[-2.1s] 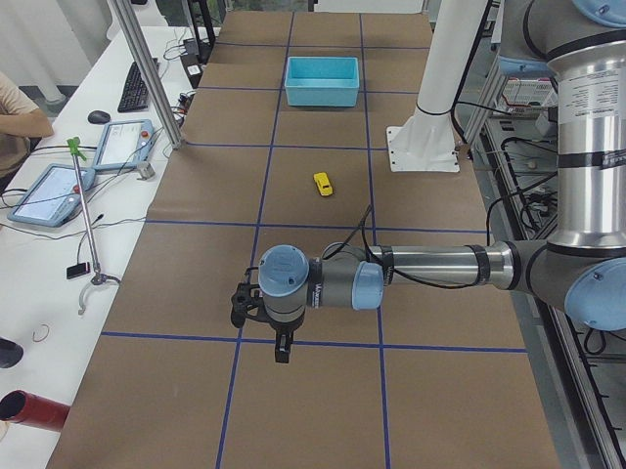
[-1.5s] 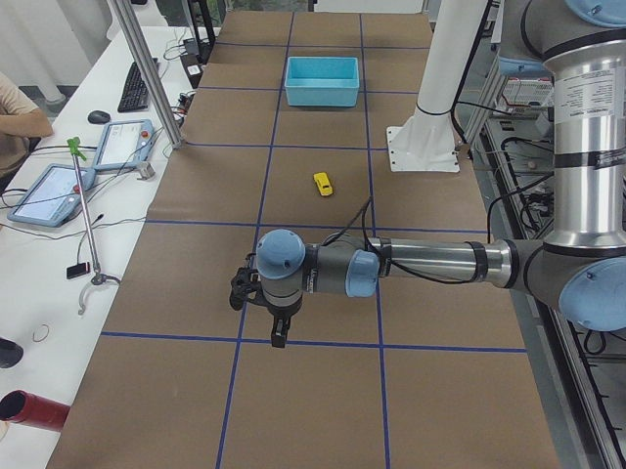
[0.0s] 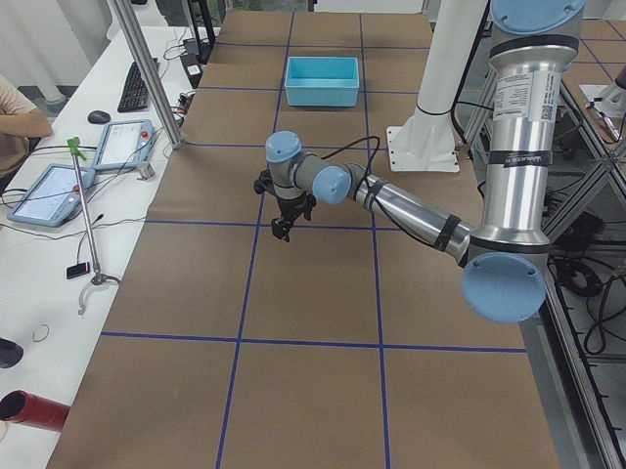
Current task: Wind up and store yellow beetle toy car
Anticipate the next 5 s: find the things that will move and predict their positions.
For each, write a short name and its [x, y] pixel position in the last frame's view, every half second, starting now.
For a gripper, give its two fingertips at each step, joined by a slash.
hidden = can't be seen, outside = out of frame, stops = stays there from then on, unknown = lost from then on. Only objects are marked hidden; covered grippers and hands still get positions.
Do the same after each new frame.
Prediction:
robot's left gripper: [287, 239]/[307, 220] [301, 198]/[324, 187] [309, 182]/[332, 179] [305, 176]/[328, 175] [308, 172]/[331, 171] [311, 169]/[333, 166] [310, 170]/[332, 165] [309, 173]/[331, 168] [309, 176]/[330, 171] [308, 178]/[327, 174] [309, 182]/[328, 177]

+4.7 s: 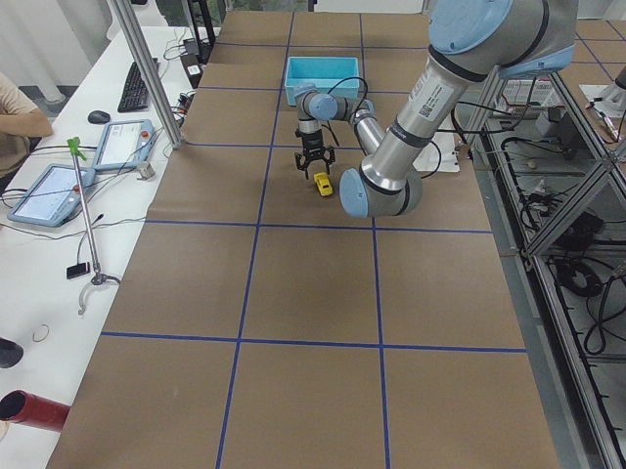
yellow beetle toy car: [323, 184] [324, 183] [324, 182] [321, 179] [313, 179] [303, 186] [302, 194] [305, 203] [307, 211] [309, 219] [310, 225]
robot's left gripper: [308, 180]/[328, 175] [309, 183]/[327, 179] [314, 183]/[326, 180] [316, 178]/[328, 175] [300, 176]/[313, 175] [292, 180]/[305, 181] [298, 190]/[312, 192] [299, 198]/[312, 200] [303, 209]/[316, 211] [305, 216]/[318, 217] [305, 218]/[318, 220]

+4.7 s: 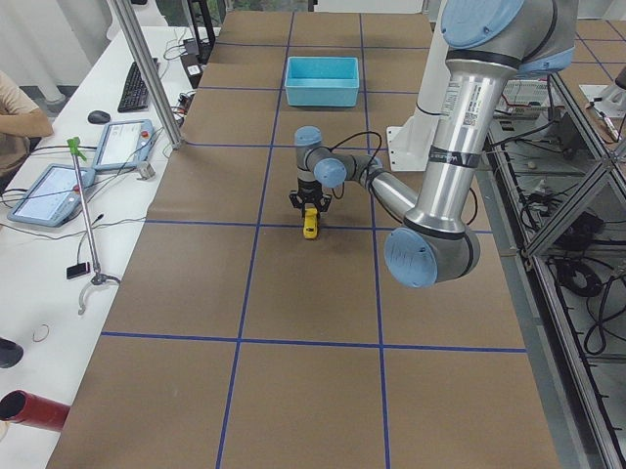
yellow beetle toy car: [310, 223] [310, 227] [311, 232] [312, 238] [314, 245] [315, 249] [316, 254] [317, 260] [318, 265] [317, 260] [316, 253]
robot's left gripper: [305, 217]/[318, 219] [305, 219]/[318, 221] [305, 226]/[318, 228] [307, 232]/[320, 235] [309, 238]/[322, 241] [309, 242]/[323, 245] [311, 247]/[325, 250] [311, 252]/[325, 255] [312, 258]/[326, 262] [310, 266]/[324, 269] [297, 268]/[323, 274]

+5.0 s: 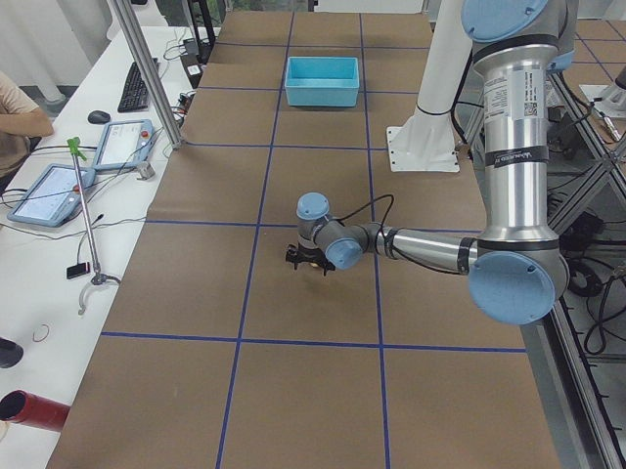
yellow beetle toy car: [316, 253] [326, 177] [333, 126] [334, 121] [336, 117] stops
robot's left gripper: [297, 268]/[323, 274] [290, 275]/[317, 279] [285, 287]/[312, 278] [276, 299]/[297, 279] [265, 316]/[280, 287] [271, 328]/[282, 295] [285, 331]/[294, 297] stops
robot's right gripper: [317, 7]/outside [317, 7]/outside [317, 7]/outside [315, 8]/outside [310, 8]/outside [321, 23]/[312, 17] [339, 37]/[326, 33] [350, 56]/[331, 53] [342, 69]/[322, 66] [341, 87]/[321, 85] [348, 100]/[328, 100]

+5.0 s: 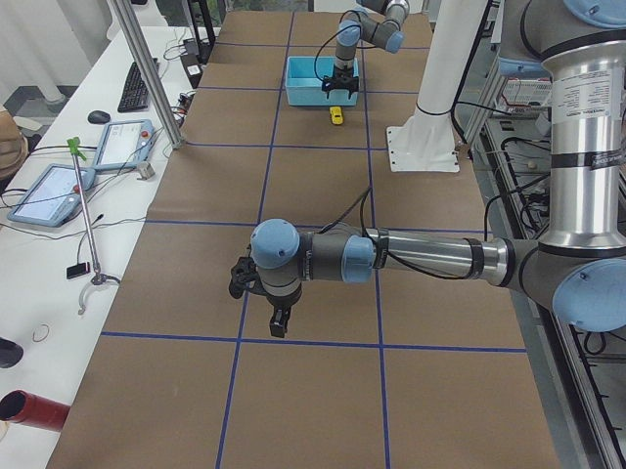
yellow beetle toy car: [336, 115] [336, 115] [336, 115] [336, 115] [336, 115] [333, 109] [328, 97] [322, 84] [317, 50] [319, 60] [321, 74]
robot's right gripper: [348, 100]/[328, 100] [345, 105]/[326, 105] [344, 110]/[324, 110] [346, 113]/[326, 112] [346, 115]/[327, 115] [343, 117]/[330, 117] [339, 116]/[329, 116] [326, 86]/[316, 86] [321, 53]/[311, 53] [319, 67]/[310, 67] [325, 84]/[316, 84]

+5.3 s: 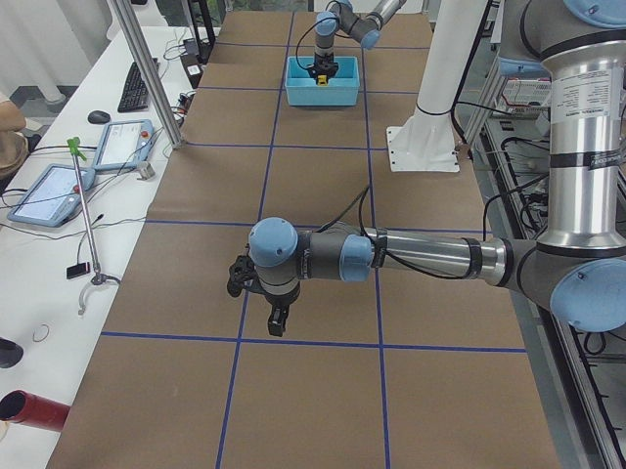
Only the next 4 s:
robot's right gripper: [326, 84]/[317, 85] [331, 83]/[314, 84] [321, 64]/[302, 62] [308, 29]/[295, 19] [310, 10]/[307, 1] [314, 14]/[315, 6] stops

